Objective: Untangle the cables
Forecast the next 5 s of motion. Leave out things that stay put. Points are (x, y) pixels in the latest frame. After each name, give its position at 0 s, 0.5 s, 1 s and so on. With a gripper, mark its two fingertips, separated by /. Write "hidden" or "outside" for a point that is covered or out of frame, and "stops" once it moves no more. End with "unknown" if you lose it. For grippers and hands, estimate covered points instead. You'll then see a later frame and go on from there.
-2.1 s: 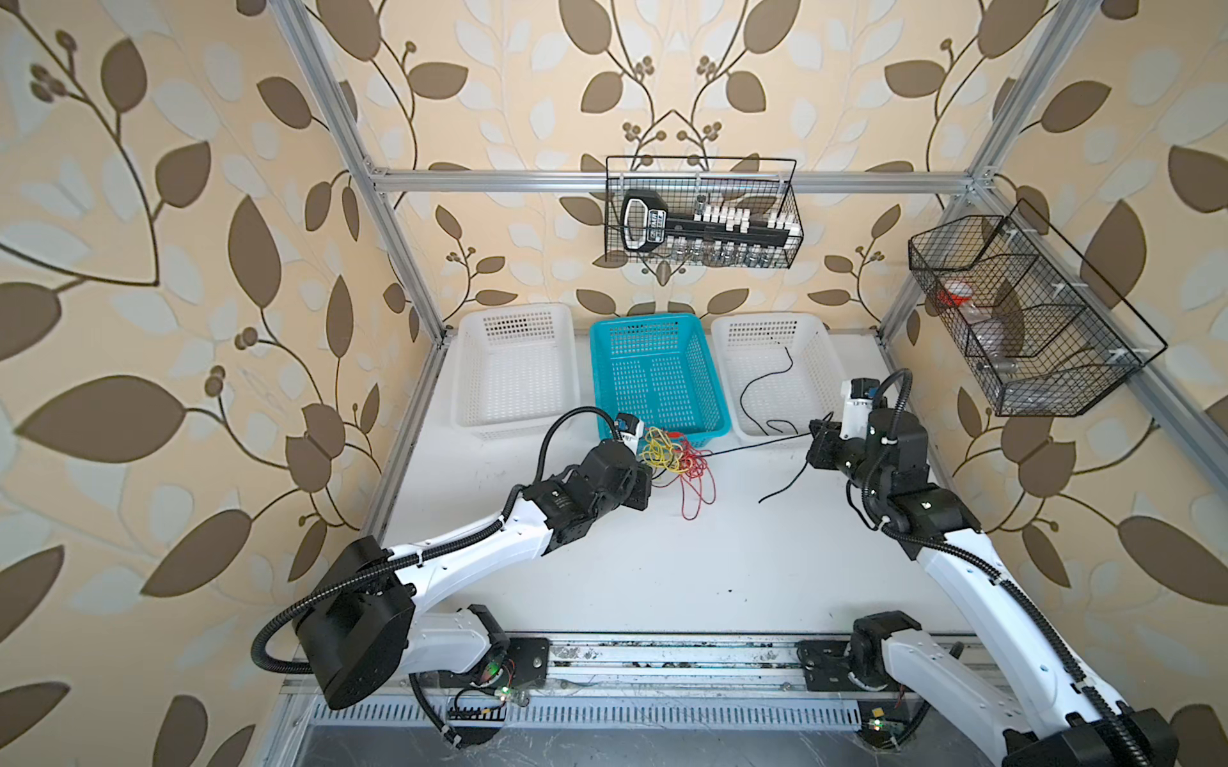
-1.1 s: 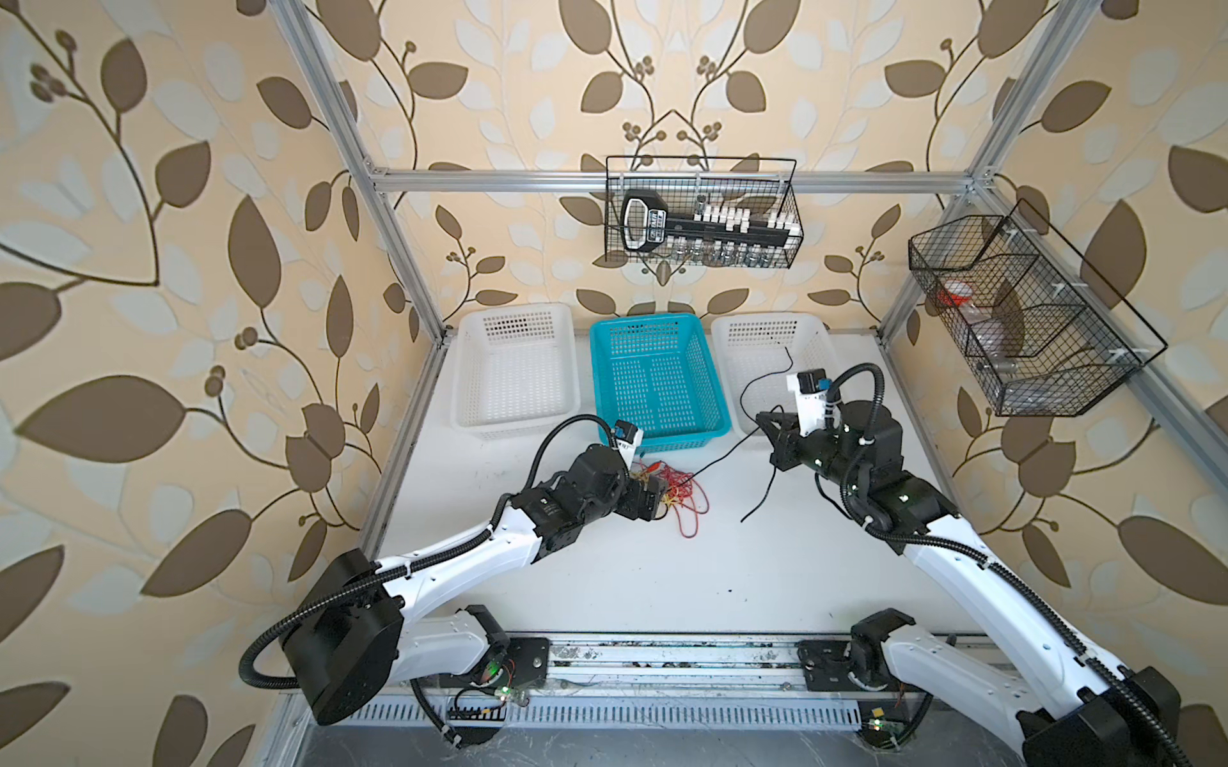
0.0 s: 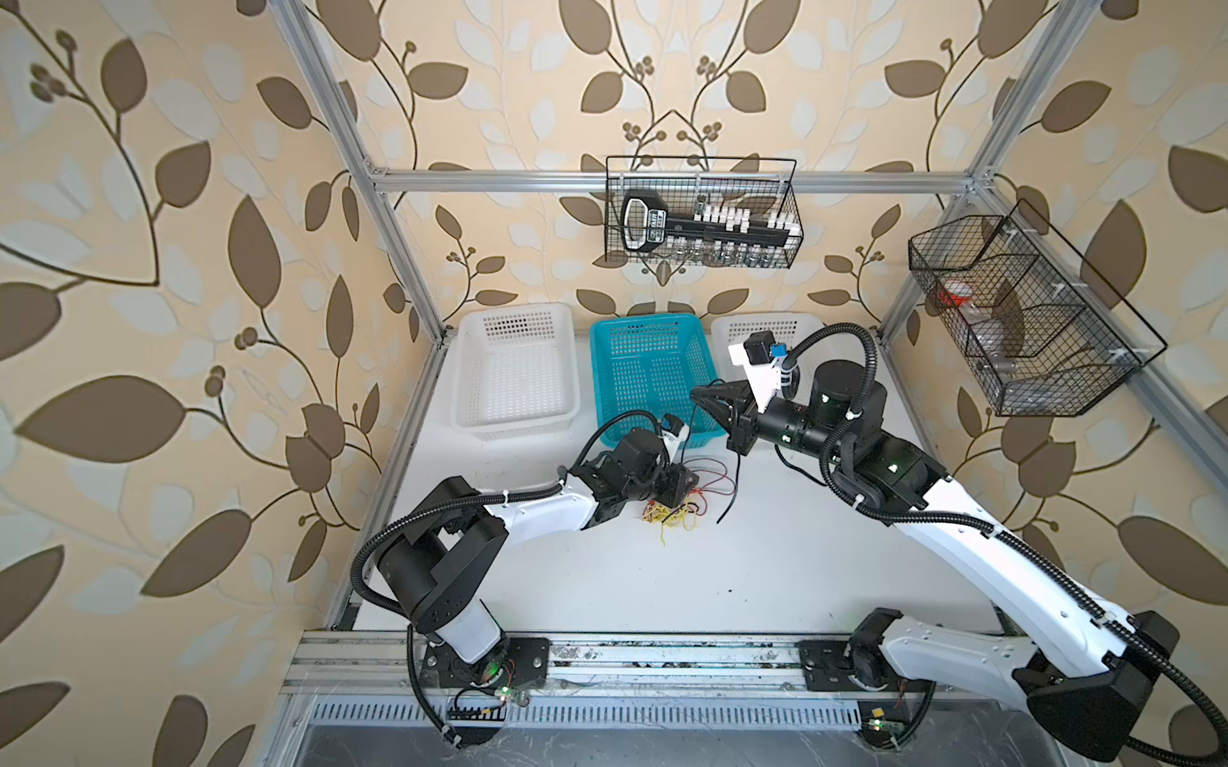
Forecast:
black cable: (718, 466) (712, 477) (712, 476) (714, 478) (710, 488) (705, 496) (698, 494) (690, 490) stops
robot's left gripper: (683, 473)/(697, 480) (690, 455)/(692, 456) (681, 449)/(705, 462) (692, 461)/(697, 463) (693, 451)/(695, 452) (692, 448)/(694, 449) (684, 452)/(686, 453) (697, 449)/(699, 450) stops
robot's right gripper: (692, 393)/(692, 393) (691, 408)/(692, 408) (693, 414)/(694, 414) (704, 408)/(704, 407) (708, 433)/(708, 432) (690, 457)/(690, 457) (682, 459)/(684, 458) (686, 467)/(692, 462) (682, 462)/(689, 458) (690, 466)/(699, 459) (678, 473)/(687, 466)

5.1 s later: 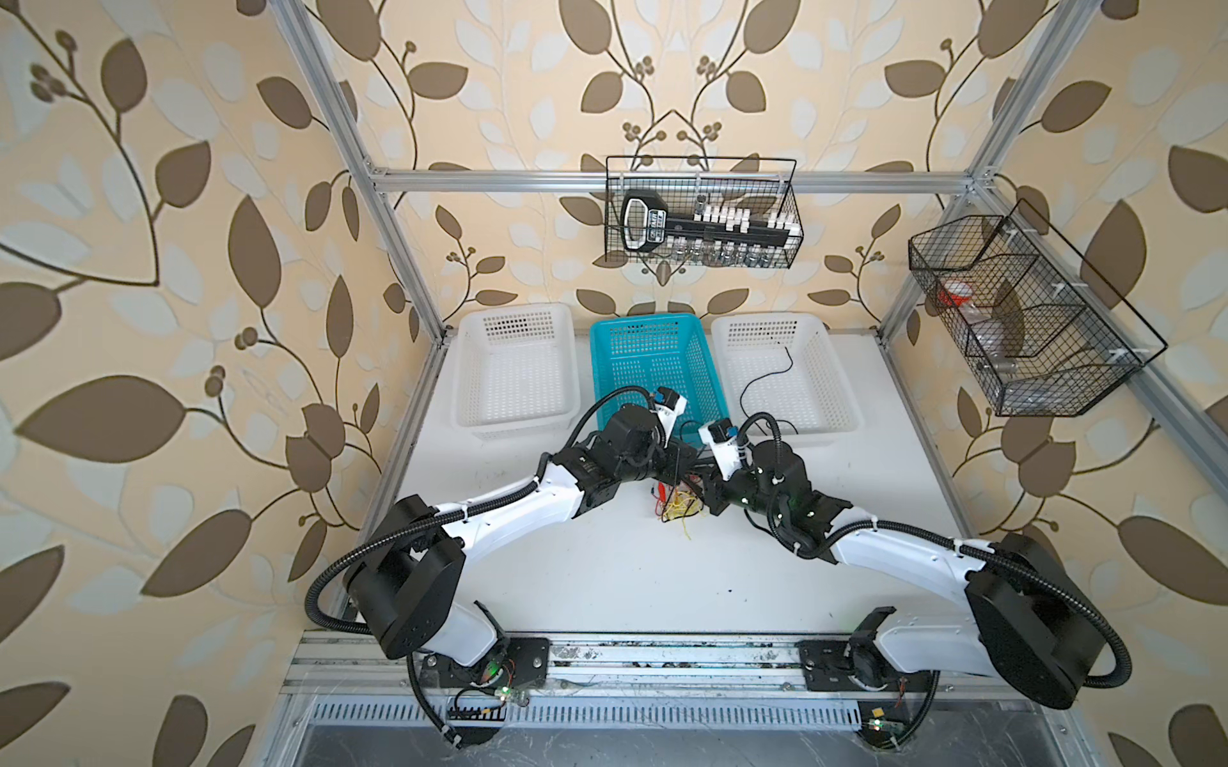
black cable: (685, 483) (694, 474) (704, 463) (708, 456) (721, 457) (735, 458) (755, 427) (775, 409) (808, 389) (827, 359) (799, 369)
red cable: (677, 489) (683, 485) (690, 480) (695, 476) (694, 478) (693, 481) (696, 476) (701, 471) stops
yellow cable: (681, 502) (687, 500) (693, 497) (698, 495) (695, 499) (691, 502) (700, 494) stops
robot's left gripper: (695, 453)/(697, 453) (682, 445)/(709, 454) (661, 470)/(698, 484) (676, 487)/(689, 491) (681, 490)/(682, 490) (663, 502)/(664, 502) stops
robot's right gripper: (678, 473)/(686, 466) (684, 464)/(685, 463) (698, 451)/(698, 451) (696, 449)/(697, 449) (705, 445)/(706, 445) (761, 408)/(762, 408) (801, 367)/(801, 367) (828, 330)/(829, 330) (846, 306)/(847, 306) (869, 275)/(869, 276) (852, 277)/(852, 277)

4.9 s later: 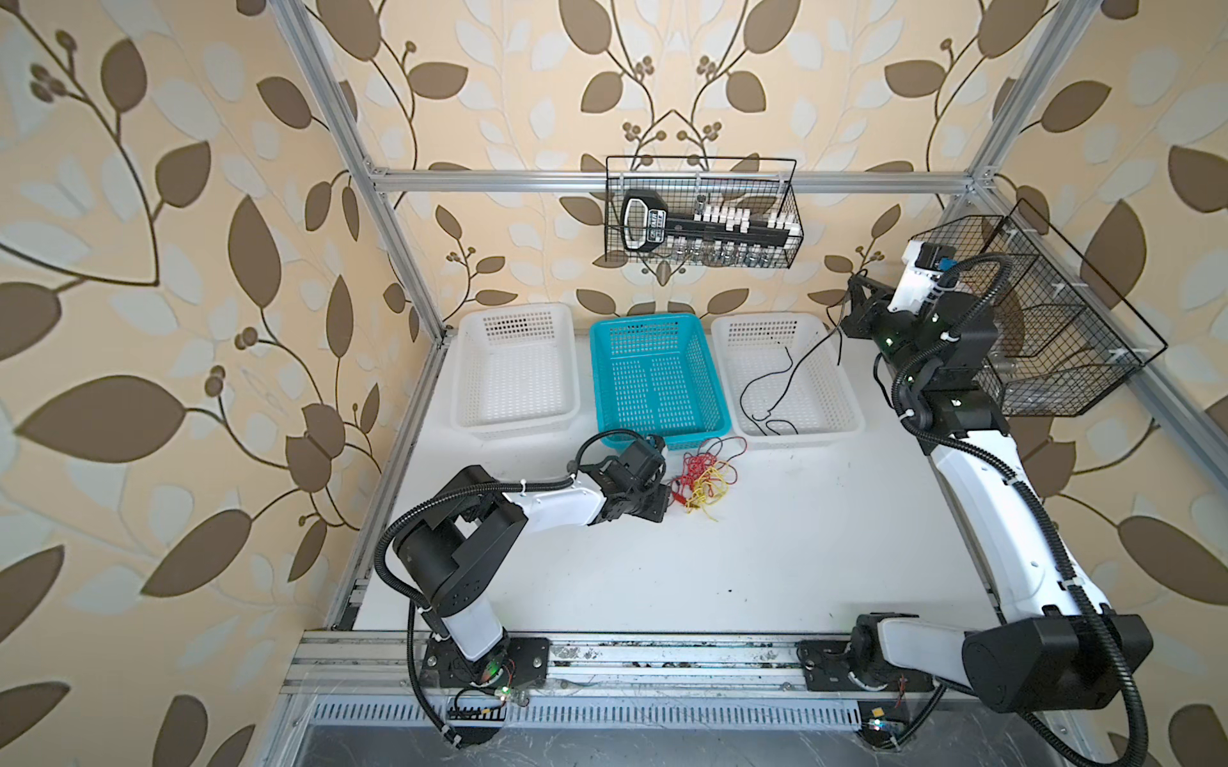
black cable: (802, 364) (791, 383) (776, 390) (765, 393) stops
robot's left gripper: (659, 501)/(660, 502) (660, 499)/(661, 500) (661, 497)/(662, 497) (662, 494)/(663, 494) (662, 491)/(664, 491) (661, 487)/(662, 487) (662, 486)/(663, 486) (652, 481)/(654, 481) (638, 481)/(639, 481) (643, 468)/(678, 485) (670, 479)/(678, 482)
robot's right gripper: (853, 278)/(854, 278) (822, 319)/(823, 319) (793, 368)/(797, 369) (792, 380)/(807, 383) (761, 420)/(776, 421) (723, 459)/(739, 457) (710, 480)/(722, 477) (721, 472)/(722, 472) (747, 471)/(748, 471) (721, 484)/(721, 484) (700, 493)/(700, 492)

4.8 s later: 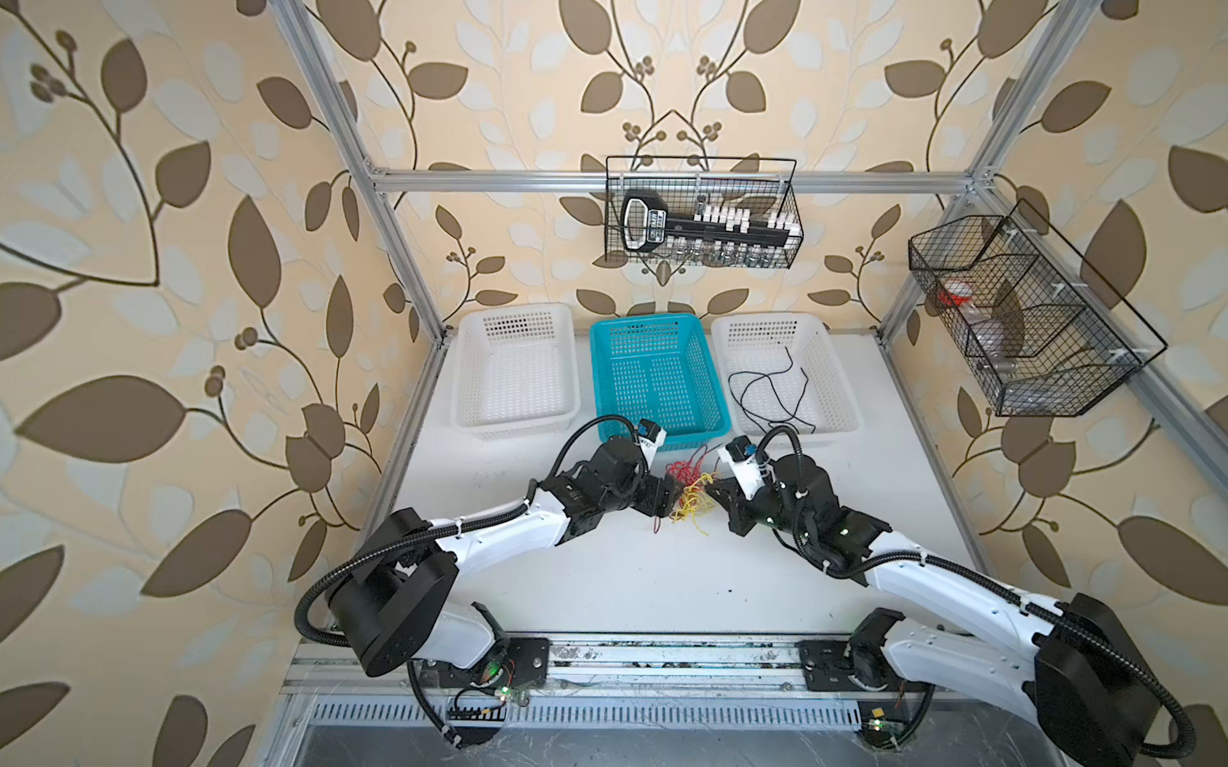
red cable: (683, 477) (682, 481) (687, 480) (676, 488) (657, 499) stops
yellow cable: (693, 497) (688, 498) (731, 486) (763, 477) (736, 482) (703, 503) (699, 510) (706, 515) stops
robot's left gripper: (652, 475)/(685, 489) (668, 480)/(670, 481) (651, 478)/(653, 479) (624, 484)/(626, 485) (621, 486)/(624, 487) (629, 478)/(631, 479) (627, 474)/(629, 475) (618, 476)/(620, 476) (602, 467)/(647, 481) (624, 466)/(668, 488) (664, 481)/(700, 506)
robot's right gripper: (706, 489)/(707, 488) (703, 489)/(704, 488) (757, 475)/(758, 475) (804, 472)/(805, 472) (755, 477)/(756, 476) (719, 494)/(719, 494) (715, 508)/(715, 508) (726, 491)/(730, 489) (731, 484)/(743, 481) (735, 494)/(749, 492) (734, 479)/(735, 479)

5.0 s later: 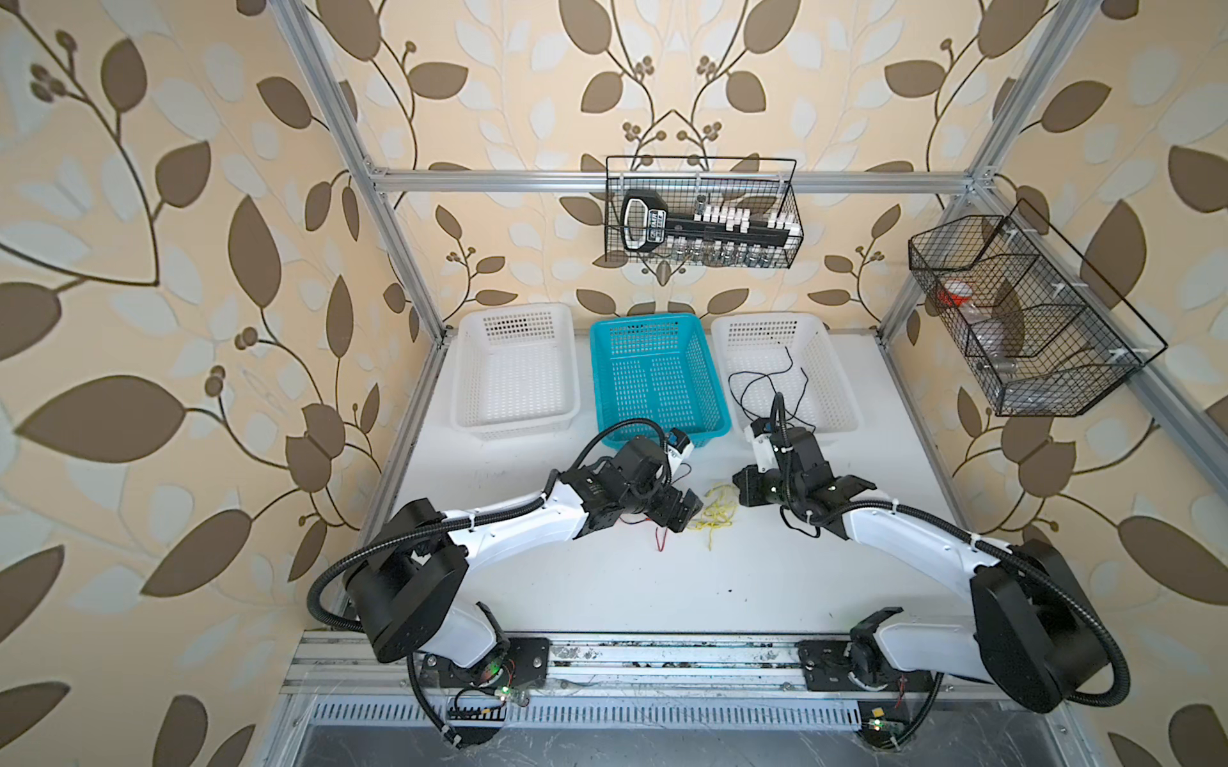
red cable: (650, 500) (650, 500) (649, 502) (648, 503) (646, 504) (640, 503) (627, 503) (615, 501) stops
yellow cable: (714, 510) (714, 492) (710, 456) (707, 444) (707, 441) (714, 427) (710, 430) (698, 433) (673, 443) (648, 452) (658, 438)
robot's left gripper: (664, 481)/(700, 506) (676, 488)/(708, 512) (672, 478)/(705, 502) (667, 453)/(704, 477) (681, 467)/(694, 475) (667, 470)/(668, 471) (638, 469)/(640, 470) (617, 468)/(618, 468) (617, 472)/(619, 473) (627, 474)/(629, 475) (617, 475)/(619, 475)
robot's right gripper: (734, 479)/(735, 479) (722, 453)/(723, 453) (732, 417)/(733, 417) (728, 416)/(729, 416) (732, 410)/(733, 410) (804, 392)/(805, 392) (867, 398)/(868, 398) (869, 403)/(870, 403) (774, 410)/(775, 409) (712, 431)/(713, 430) (728, 406)/(728, 405)

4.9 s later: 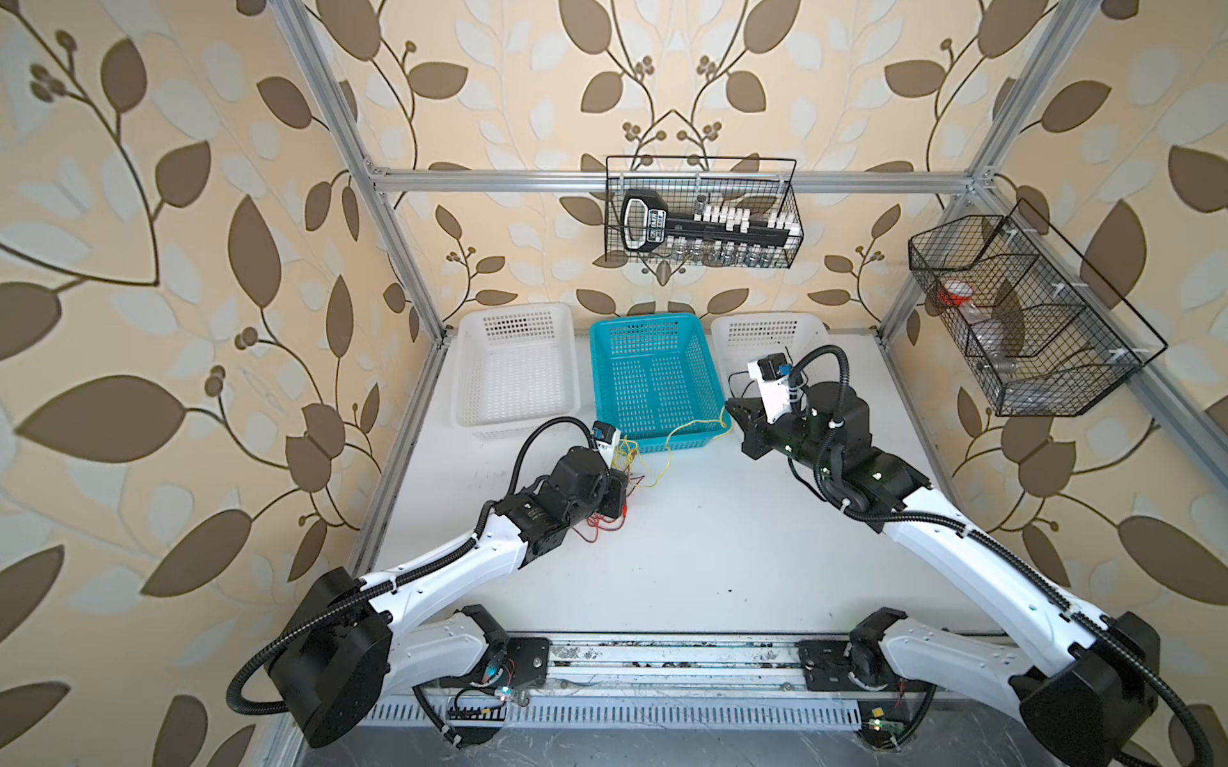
yellow cable: (658, 439) (654, 434) (650, 429) (645, 430) (638, 433) (637, 433) (641, 433) (640, 432) (635, 433) (622, 437) (620, 434)
robot's left gripper: (620, 475)/(621, 475) (612, 471)/(614, 471) (616, 460)/(617, 460) (618, 458)/(620, 459) (631, 460)/(632, 460) (635, 458)/(637, 458) (643, 459)/(644, 459) (647, 456)/(648, 457) (633, 458)/(634, 458) (616, 459)/(618, 459) (623, 453)/(624, 453)
robot's right gripper: (727, 404)/(728, 404) (703, 409)/(704, 409) (683, 390)/(698, 386) (700, 405)/(716, 400) (659, 450)/(671, 438) (644, 476)/(656, 464) (633, 470)/(644, 459) (631, 467)/(634, 464) (642, 464)/(643, 464) (654, 470)/(655, 469) (643, 470)/(649, 463)

